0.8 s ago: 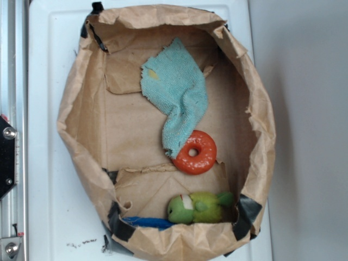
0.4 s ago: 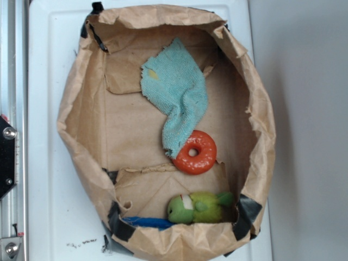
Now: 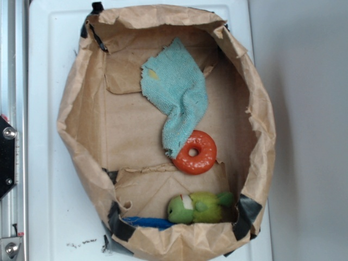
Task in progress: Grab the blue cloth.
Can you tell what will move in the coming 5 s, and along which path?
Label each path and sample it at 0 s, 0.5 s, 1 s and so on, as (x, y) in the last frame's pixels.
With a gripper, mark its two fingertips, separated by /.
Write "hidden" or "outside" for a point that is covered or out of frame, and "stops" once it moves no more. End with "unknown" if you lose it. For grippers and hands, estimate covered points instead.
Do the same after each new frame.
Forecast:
black robot gripper: outside outside (162, 151)/(136, 76) (173, 151)/(151, 80) (192, 139)/(170, 72) (195, 124)/(171, 60) (190, 111)/(166, 50) (187, 110)/(163, 49) (184, 112)/(162, 50) (183, 113)/(162, 50) (181, 113)/(157, 50)

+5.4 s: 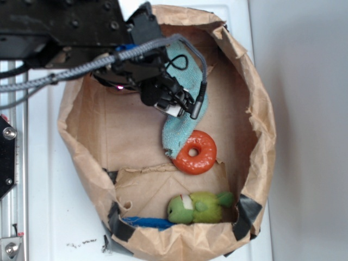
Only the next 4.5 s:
light blue cloth: (177, 95) (177, 95) (177, 95) (177, 95) (177, 95) (177, 95) (177, 95) (177, 95) (182, 98) (185, 101)
black robot gripper: (179, 112)/(152, 50) (179, 110)/(154, 50) (183, 113)/(160, 54) (186, 116)/(165, 57) (188, 117)/(169, 59) (189, 121)/(171, 62) (190, 128)/(174, 69) (190, 134)/(178, 78) (190, 134)/(184, 96) (189, 126)/(186, 109)

